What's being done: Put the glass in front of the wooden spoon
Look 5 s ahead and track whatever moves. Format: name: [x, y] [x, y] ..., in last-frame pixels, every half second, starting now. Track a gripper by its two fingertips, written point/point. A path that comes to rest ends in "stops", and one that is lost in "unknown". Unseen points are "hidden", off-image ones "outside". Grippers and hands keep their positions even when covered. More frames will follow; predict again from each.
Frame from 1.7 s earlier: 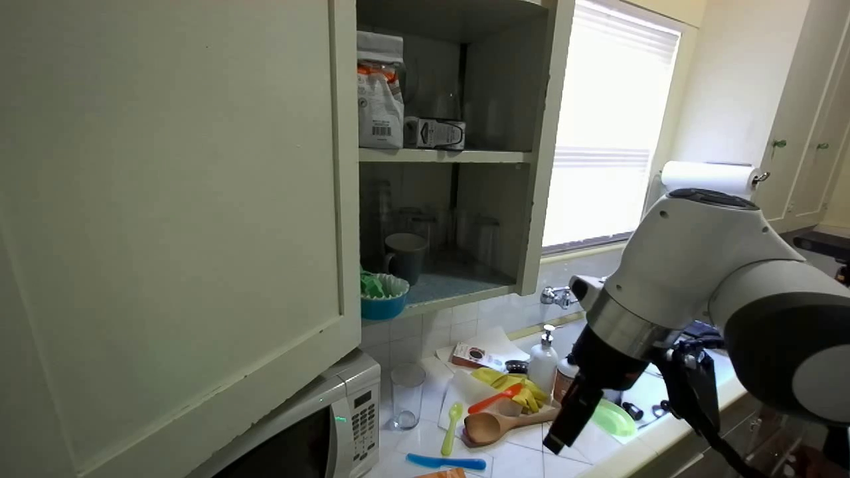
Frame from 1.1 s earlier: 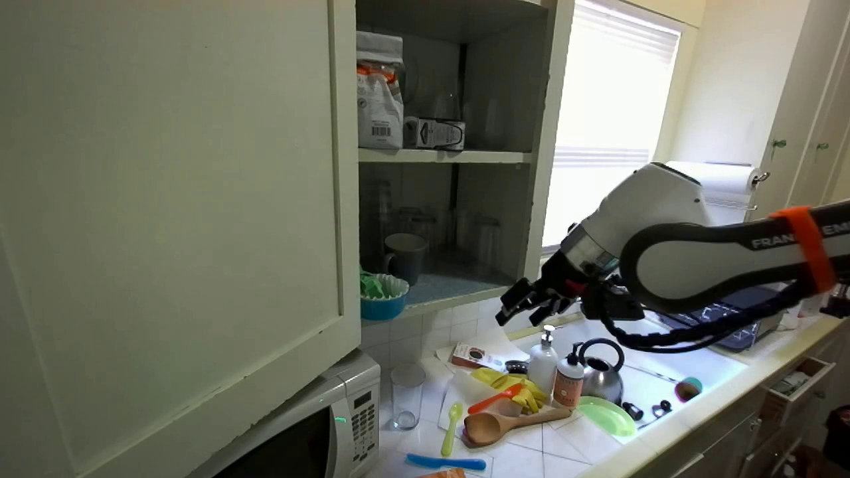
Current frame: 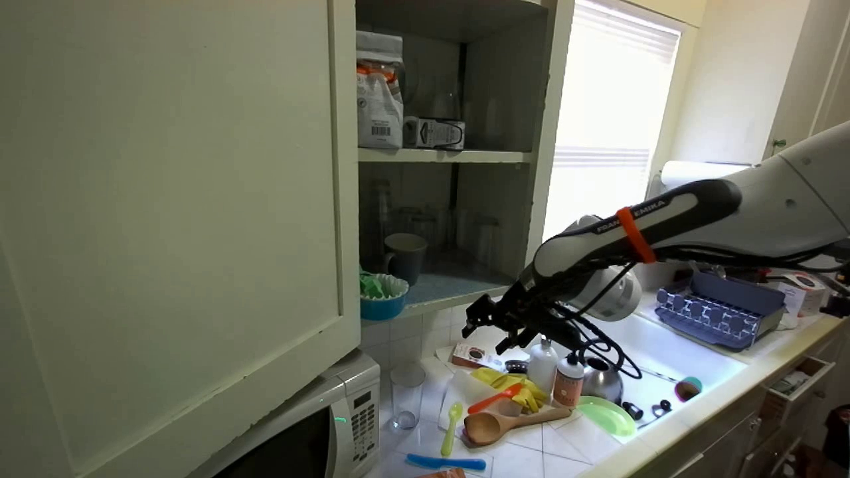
gripper: [496, 352]/[465, 337] [472, 370]/[442, 351] [465, 395]/[435, 379] [464, 391]/[433, 374] [449, 396]/[419, 379] [446, 396]/[417, 379] [444, 398]/[415, 382] [437, 401]/[414, 390] [429, 400]/[420, 396] [426, 401]/[424, 400] [416, 418]/[414, 417]

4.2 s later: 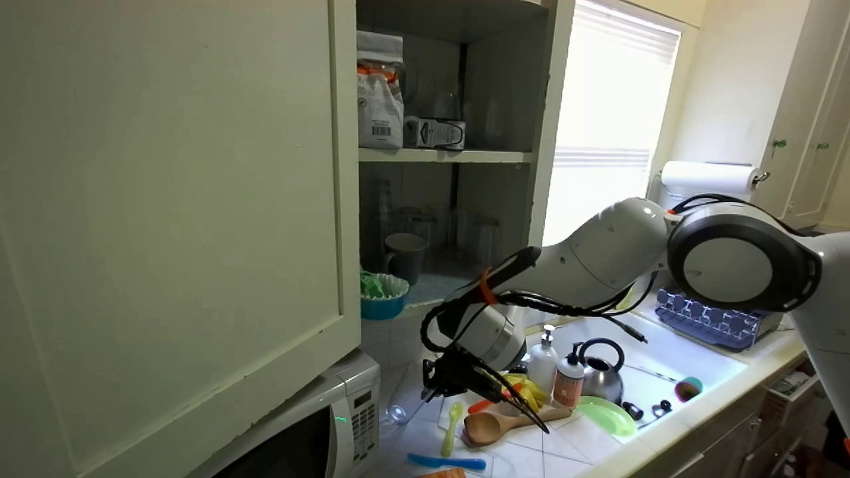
clear drinking glass: [408, 394] [407, 398] [406, 402] [427, 420] [466, 418] [502, 415] [517, 447] [521, 448] [535, 448] [559, 440] [588, 420]
gripper: [426, 400]/[423, 399] [425, 403]/[423, 402] [413, 422]/[411, 421] [437, 418]/[435, 416] [478, 448]/[476, 446] [522, 406]/[519, 404] [541, 473]/[538, 471] [541, 468]/[538, 465] [564, 473]/[560, 470] [573, 460]/[569, 457] [608, 435]/[605, 431]

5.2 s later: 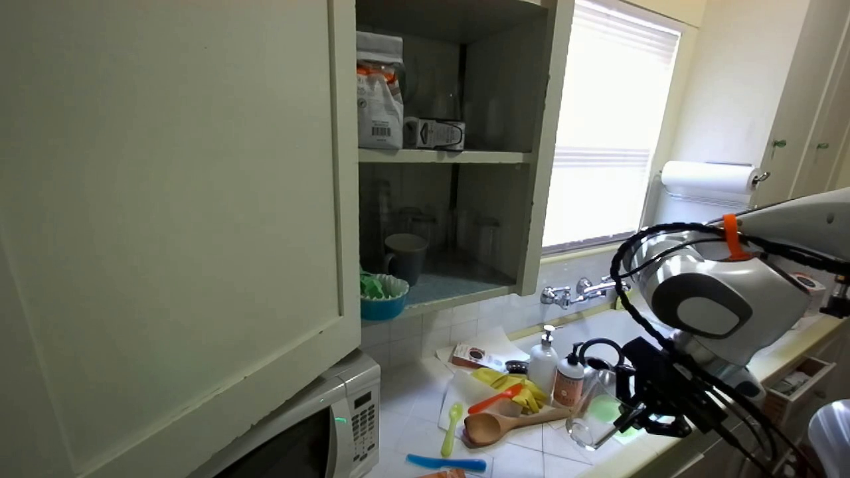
clear drinking glass: [599, 412] [611, 406] [615, 398] [606, 388] [600, 394] [594, 391] [588, 399] [581, 406] stops
gripper: [620, 429]/[617, 425] [633, 425]/[630, 421] [639, 414]/[636, 410] [625, 398]/[623, 395] [617, 407]/[614, 404] [610, 402]/[607, 399] [606, 409]/[603, 406] [596, 419]/[593, 416] stops

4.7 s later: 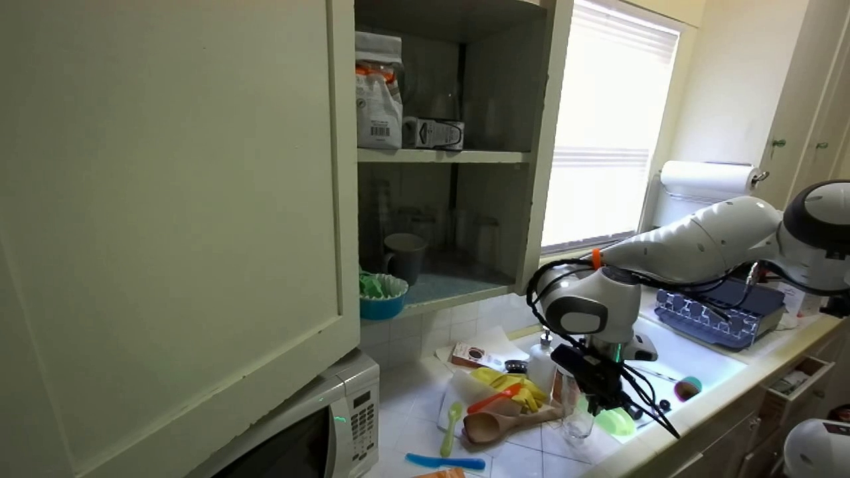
clear drinking glass: [579, 406] [578, 404] [577, 402] [574, 401] [569, 403] [568, 406] [568, 408] [562, 414] [555, 421] stops
gripper: [594, 415]/[592, 413] [595, 414]/[592, 412] [595, 412]/[592, 410] [589, 414]/[586, 412] [583, 417]/[581, 414] [585, 420]/[577, 413] [594, 426]/[569, 403] [593, 440]/[560, 410] [591, 444]/[557, 411] [595, 428]/[561, 393] [644, 461]/[594, 426]

